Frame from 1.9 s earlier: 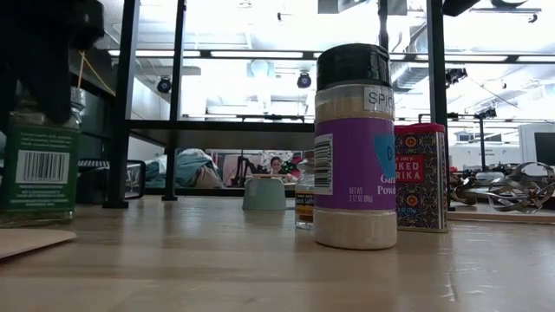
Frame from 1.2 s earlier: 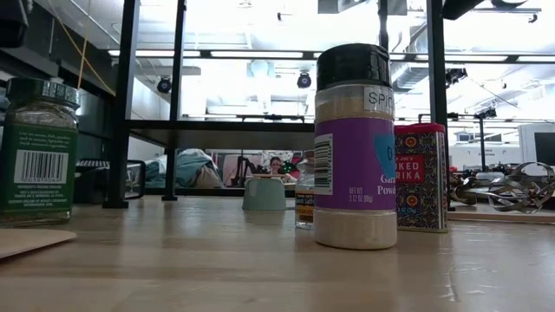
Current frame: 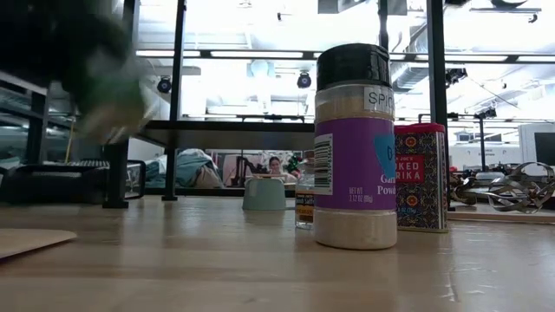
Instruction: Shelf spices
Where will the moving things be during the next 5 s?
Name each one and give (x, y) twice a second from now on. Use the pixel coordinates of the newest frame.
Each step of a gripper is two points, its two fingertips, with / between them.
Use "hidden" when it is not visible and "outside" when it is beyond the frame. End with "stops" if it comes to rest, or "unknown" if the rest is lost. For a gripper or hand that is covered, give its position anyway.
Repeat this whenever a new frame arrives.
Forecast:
green-labelled spice jar: (106, 80) (220, 50) (166, 55) (180, 68) (182, 73) (184, 77) (186, 82) (187, 87) stops
left gripper: (94, 87)/(132, 76) (201, 62)/(242, 55) (149, 71)/(188, 66) (162, 79)/(199, 82) (167, 72)/(206, 78) (171, 65)/(214, 73) (176, 58)/(221, 68) (199, 55)/(232, 57) (187, 0)/(219, 7) outside (190, 44)/(214, 49)

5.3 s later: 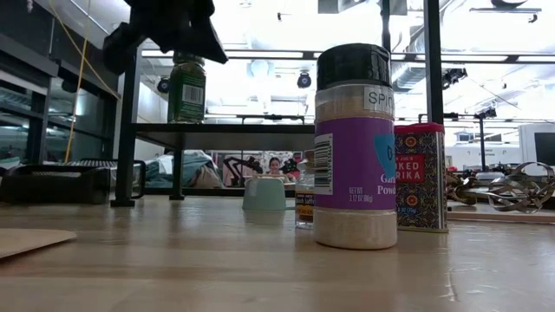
left gripper: (201, 59)/(226, 62) (208, 68)/(231, 72) (207, 68)/(232, 74) (205, 56)/(229, 62) outside outside outside outside outside outside outside
right gripper: outside outside outside outside outside (187, 10)/(192, 13) (197, 54)/(200, 57) (199, 84)/(201, 86) (195, 84)/(198, 85) (267, 27)/(272, 31) outside

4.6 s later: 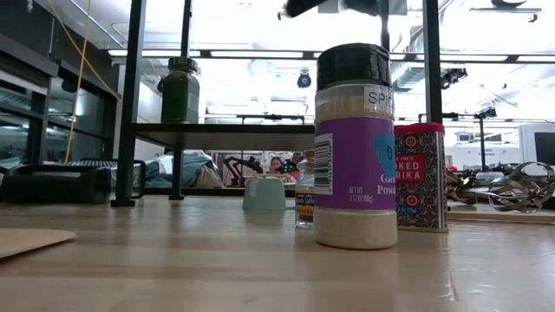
purple garlic powder bottle: (355, 147) (355, 147) (355, 147) (355, 147) (355, 147) (355, 147) (355, 147) (360, 146) (313, 64) hidden hidden
left gripper: outside outside outside outside (48, 54)/(69, 59) (78, 56)/(97, 60) (108, 59)/(124, 61) (149, 64)/(166, 67) outside outside outside
right gripper: (285, 13)/(290, 17) outside outside outside (340, 54)/(331, 52) (352, 62)/(340, 61) (364, 71)/(349, 69) (373, 101)/(354, 101) (326, 21)/(313, 23) outside outside

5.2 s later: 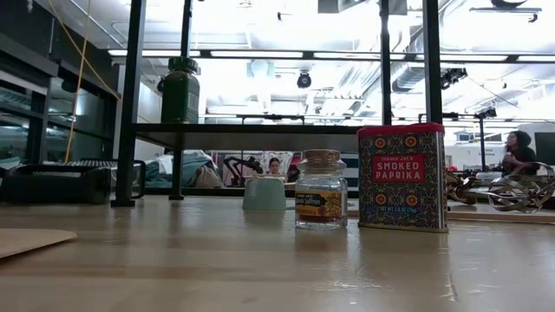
purple garlic powder bottle: hidden hidden (235, 47) (224, 71) (220, 80) (217, 84) (213, 86) stops
left gripper: outside outside (220, 63)/(259, 65) (209, 86)/(246, 90) (207, 77)/(243, 77) (208, 60)/(242, 54) (209, 24)/(235, 22) outside outside outside outside
right gripper: outside outside outside outside outside outside outside outside outside (427, 43)/(420, 36) (407, 101)/(404, 88)

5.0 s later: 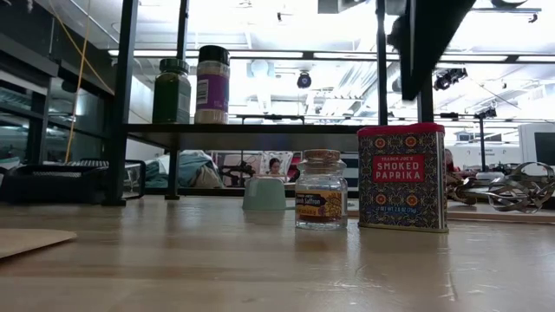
smoked paprika tin: (402, 178) (395, 178) (395, 178) (363, 102) hidden hidden hidden hidden hidden hidden (191, 10)
right gripper: (407, 101)/(404, 88) (395, 130)/(395, 139) (376, 150)/(397, 154) (349, 101)/(370, 100) outside outside outside outside outside outside outside

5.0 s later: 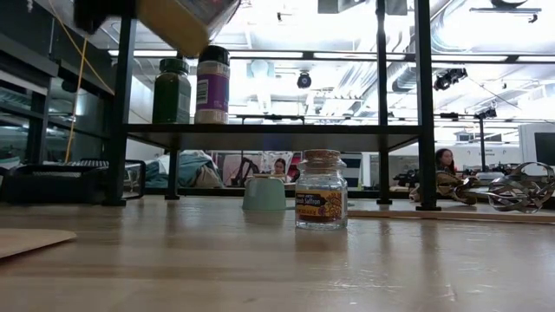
purple garlic powder bottle: (212, 86) (212, 86) (198, 88) (190, 90) stops
smoked paprika tin: (191, 10) (265, 55) (231, 90) (227, 92) (230, 92) (233, 91) (235, 91) stops
left gripper: (173, 0)/(217, 0) (245, 62)/(283, 60) (212, 92)/(246, 94) (209, 94)/(243, 96) outside outside outside (201, 85)/(212, 86) (236, 75)/(253, 102) (224, 70)/(254, 80) (227, 12)/(247, 18)

